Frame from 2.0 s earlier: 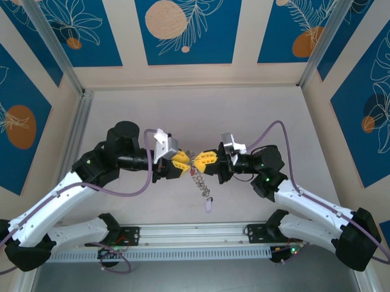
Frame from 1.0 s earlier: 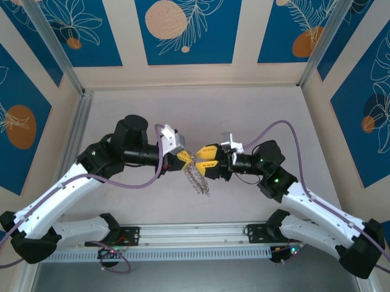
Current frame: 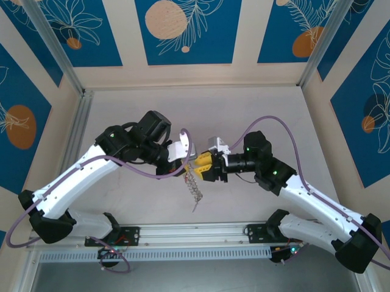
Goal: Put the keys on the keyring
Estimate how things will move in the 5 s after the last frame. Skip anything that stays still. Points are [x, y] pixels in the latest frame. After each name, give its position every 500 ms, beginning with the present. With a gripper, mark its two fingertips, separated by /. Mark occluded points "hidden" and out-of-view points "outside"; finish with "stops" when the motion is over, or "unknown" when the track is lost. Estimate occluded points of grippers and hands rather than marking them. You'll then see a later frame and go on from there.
metal disc with keyrings: [192, 181] [191, 182] [191, 183] [192, 182] [195, 182] [196, 181] [196, 182] [198, 180] [200, 179] [200, 177] [193, 176]
key with red tag: [185, 175] [185, 176] [186, 178] [188, 178] [190, 177] [195, 177] [197, 176] [195, 174] [194, 170] [192, 167] [188, 164]
key with lilac tag: [196, 206] [192, 207] [189, 209] [192, 206] [201, 207] [196, 201] [188, 204] [199, 205] [202, 203] [202, 201] [189, 199]
robot's left gripper: [187, 171]/[187, 171] [188, 172]/[188, 172] [188, 172]/[188, 172] [188, 172]/[188, 173] [188, 168]/[189, 174] [193, 166]/[193, 171] [189, 167]/[190, 174] [192, 171]/[192, 177] [196, 170]/[196, 176] [198, 172]/[198, 173] [192, 166]/[192, 167]
robot's right gripper: [194, 170]/[194, 163] [192, 172]/[191, 167] [191, 171]/[191, 169] [192, 171]/[192, 171] [199, 168]/[199, 168] [199, 168]/[199, 168] [199, 168]/[199, 168] [200, 167]/[200, 167] [199, 165]/[199, 165] [199, 162]/[199, 162] [201, 161]/[201, 161]

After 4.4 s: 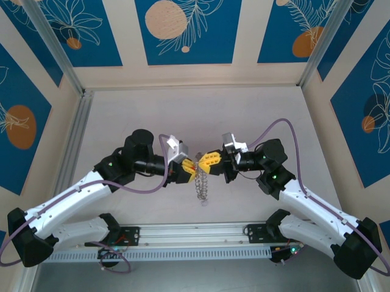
metal disc with keyrings: [201, 178] [195, 176] [188, 174] [190, 170] [198, 164] [205, 158] [204, 159] [201, 161] stops
key with red tag: [193, 167] [189, 164] [185, 161] [189, 156] [198, 150] [208, 144] [212, 146] [214, 151] [218, 151] stops
key with lilac tag: [204, 202] [191, 199] [179, 196] [180, 191] [191, 184] [201, 177] [206, 179] [207, 182] stops
robot's left gripper: [198, 171]/[198, 174] [193, 168]/[193, 169] [186, 160]/[187, 161] [188, 157]/[188, 158] [193, 151]/[193, 151] [204, 147]/[204, 147] [210, 149]/[211, 149] [212, 147]/[213, 149] [207, 146]/[213, 150] [158, 139]/[177, 146] [128, 144]/[150, 146]
robot's right gripper: [199, 163]/[199, 163] [201, 161]/[201, 161] [202, 158]/[202, 158] [201, 155]/[203, 150] [213, 151]/[221, 143] [225, 147]/[236, 141] [228, 146]/[239, 141] [228, 147]/[239, 142] [229, 149]/[246, 146] [242, 142]/[262, 145] [241, 137]/[261, 135]

